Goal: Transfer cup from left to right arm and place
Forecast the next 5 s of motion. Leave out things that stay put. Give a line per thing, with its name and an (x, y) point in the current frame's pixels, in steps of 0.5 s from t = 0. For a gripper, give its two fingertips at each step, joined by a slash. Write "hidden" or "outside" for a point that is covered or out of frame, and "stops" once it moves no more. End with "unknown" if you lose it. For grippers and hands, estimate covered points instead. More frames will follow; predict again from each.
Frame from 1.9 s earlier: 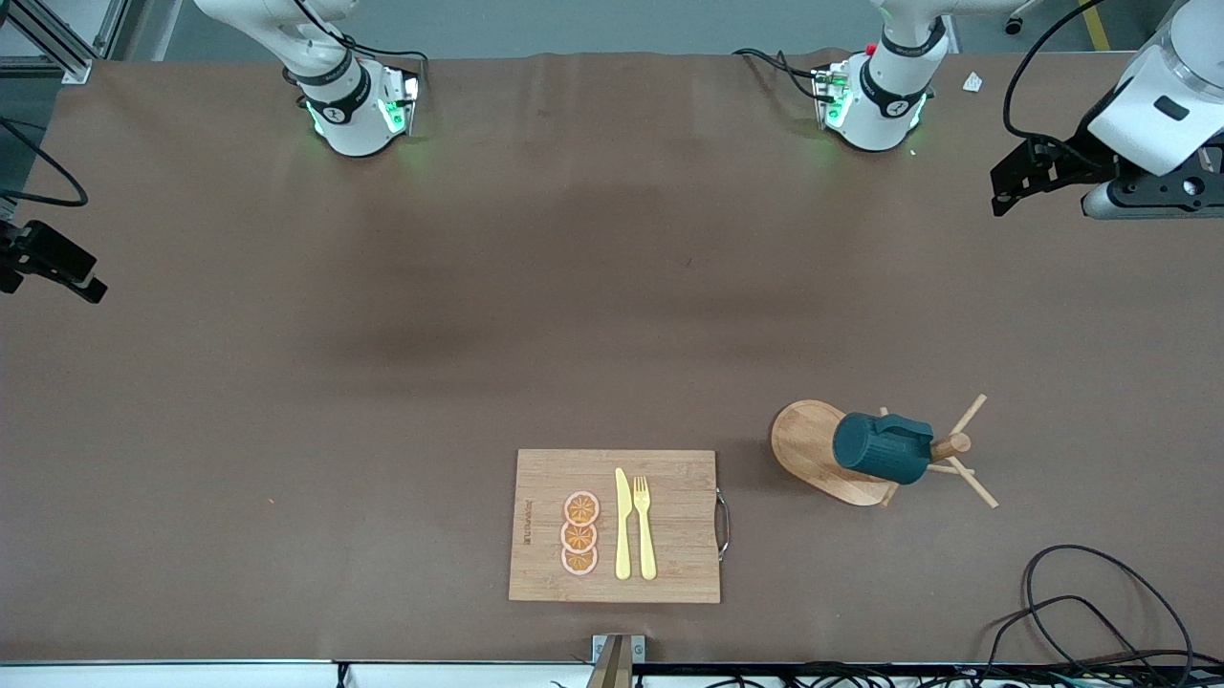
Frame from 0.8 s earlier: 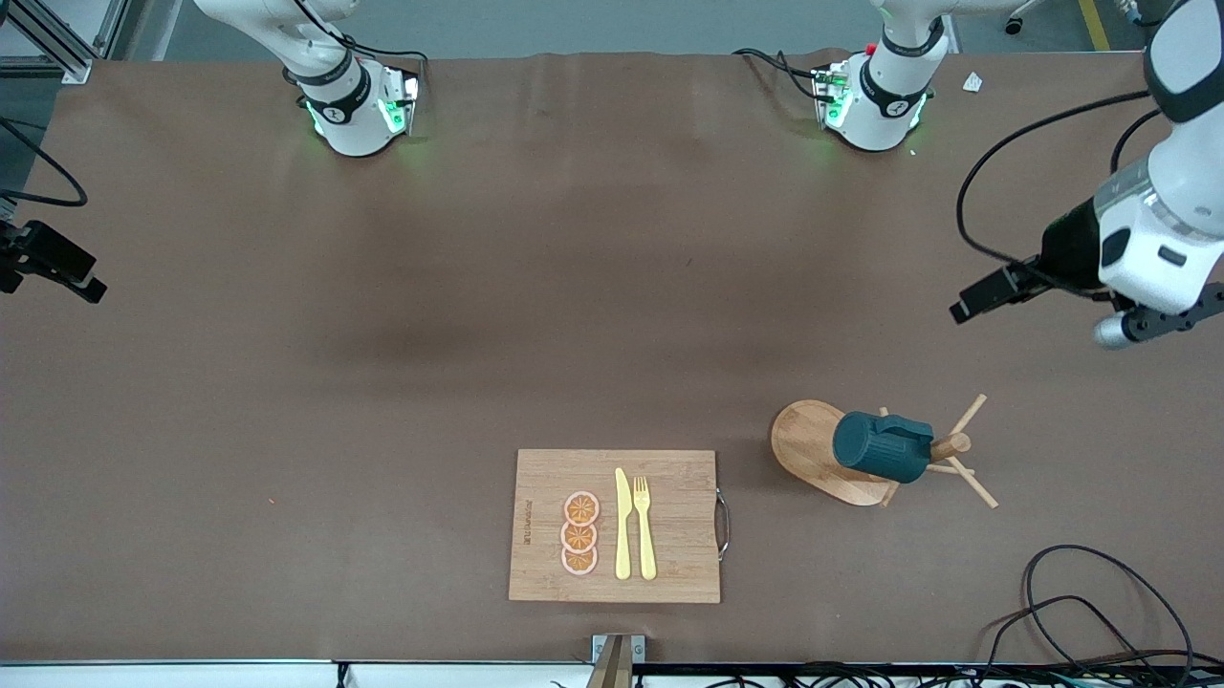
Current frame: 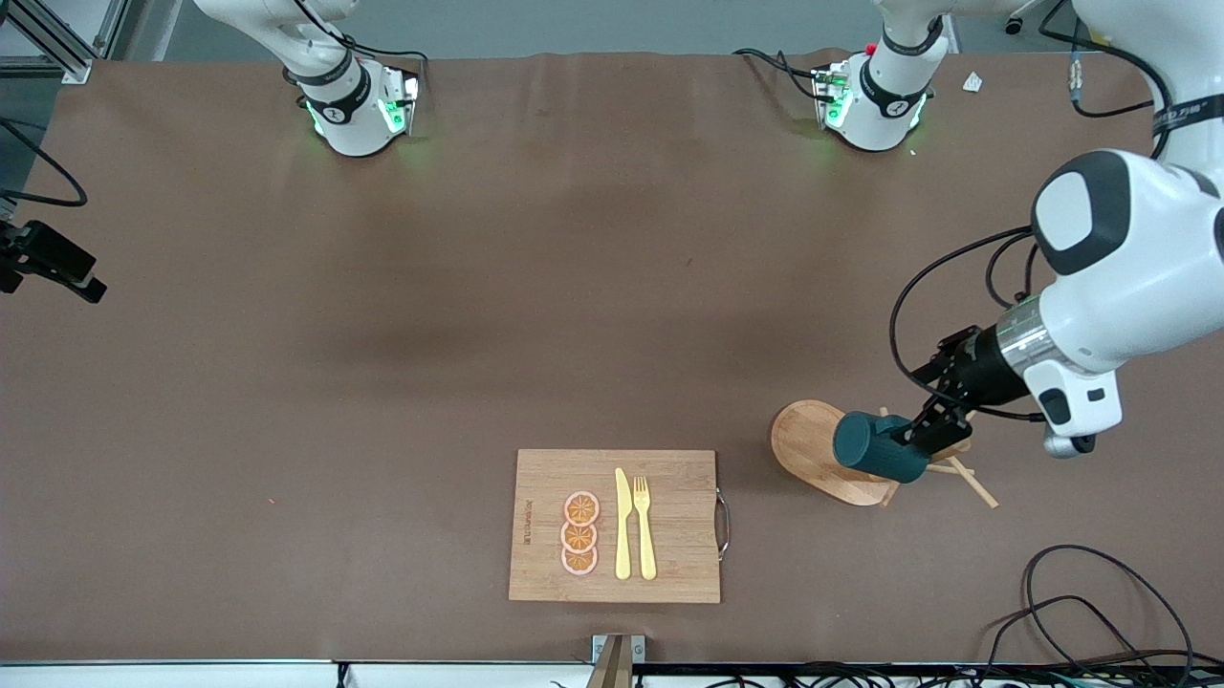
dark teal cup: (882, 447) (882, 447) (882, 447) (882, 447) (882, 447) (881, 445) (876, 443) (817, 424) (731, 398) (652, 382) (601, 376)
robot's left gripper: (896, 439)/(912, 384) (879, 473)/(883, 412) (886, 467)/(886, 403) (892, 461)/(890, 397) (881, 465)/(881, 402) (876, 468)/(875, 406) (870, 465)/(870, 413) (821, 456)/(827, 402) (684, 390)/(719, 354) (618, 375)/(664, 353) (569, 376)/(614, 365)

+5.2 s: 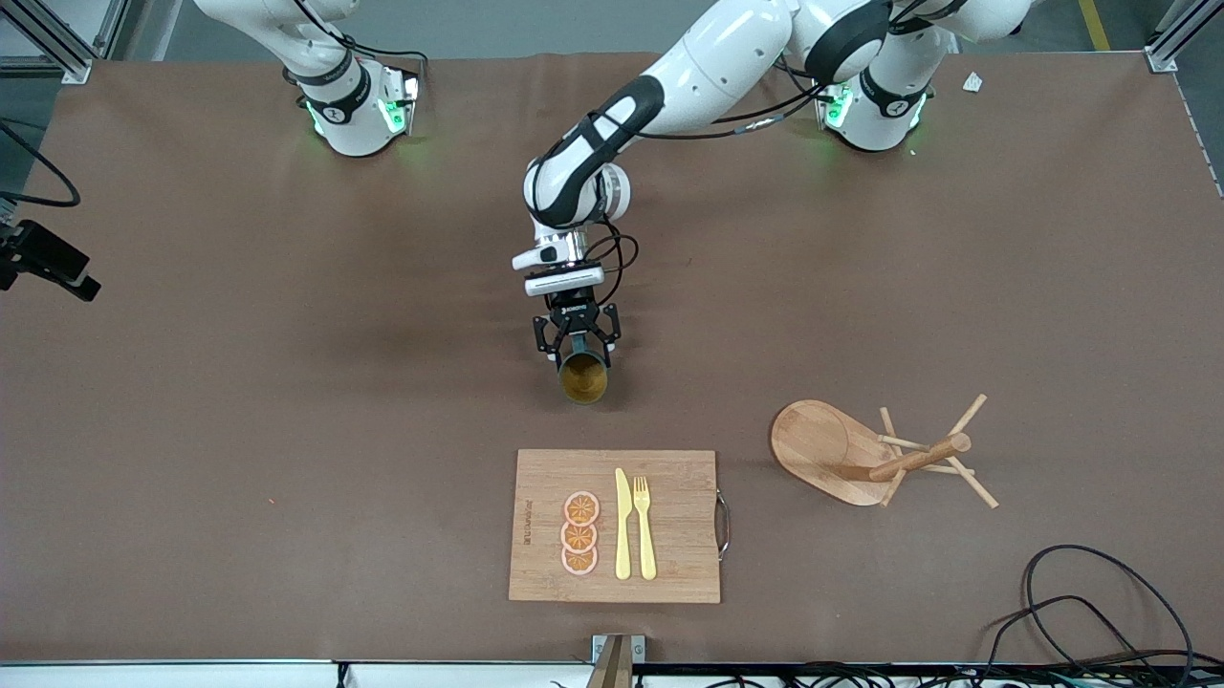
dark teal cup: (583, 371) (578, 357) (578, 357) (578, 357) (578, 357) (578, 357) (578, 357) hidden hidden hidden (344, 427)
robot's left gripper: (565, 374)/(607, 367) (556, 363)/(603, 356) (533, 311)/(578, 297) (509, 247)/(560, 224) (661, 330)/(716, 293) (903, 380)/(973, 346) (1029, 325)/(1110, 308) (1065, 228)/(1155, 224) (1053, 211)/(1140, 208) stops
robot's right gripper: (14, 284)/(92, 294) (3, 282)/(80, 294) (5, 282)/(83, 294) (69, 297)/(142, 306) (202, 358)/(261, 372) (415, 375)/(463, 406) (536, 368)/(576, 403) (576, 359)/(614, 388) (584, 377)/(591, 382) (493, 405)/(496, 406) (347, 435)/(349, 435)

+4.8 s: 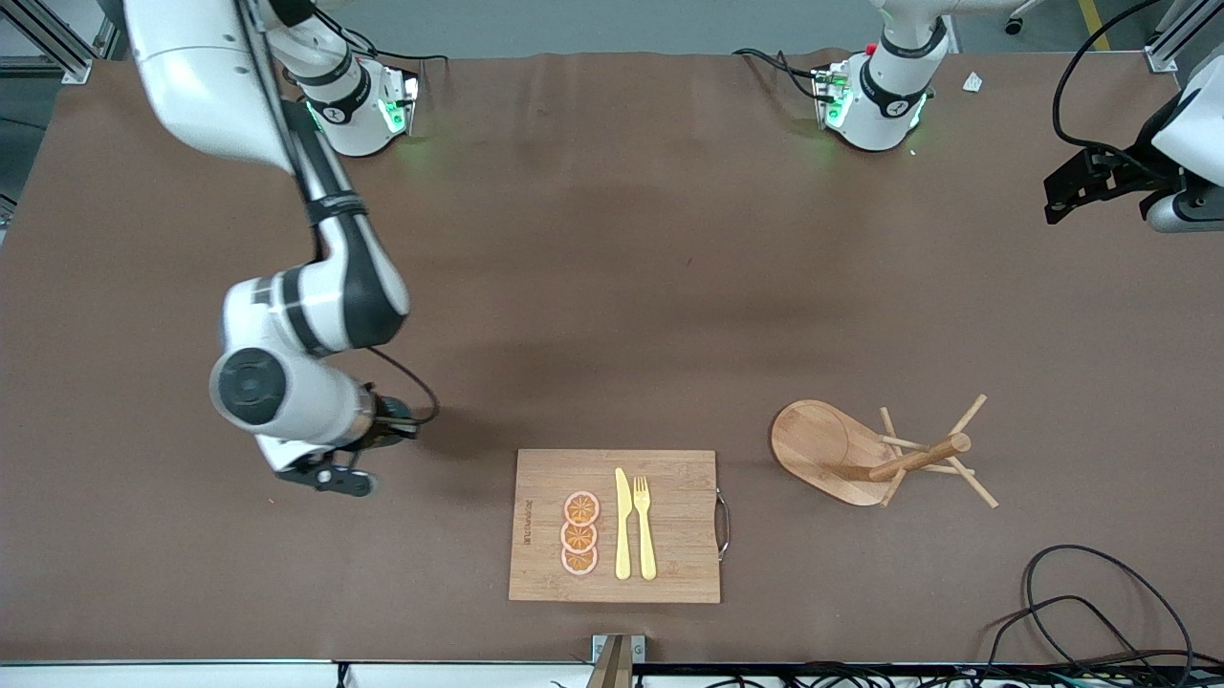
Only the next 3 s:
dark teal cup: (382, 420) (272, 440) (252, 451) stops
robot's right gripper: (390, 428)/(393, 428) (287, 441)/(290, 441) (258, 449)/(266, 448) (220, 441)/(270, 435) (102, 407)/(171, 402) (19, 300)/(97, 307) (17, 272)/(93, 281)

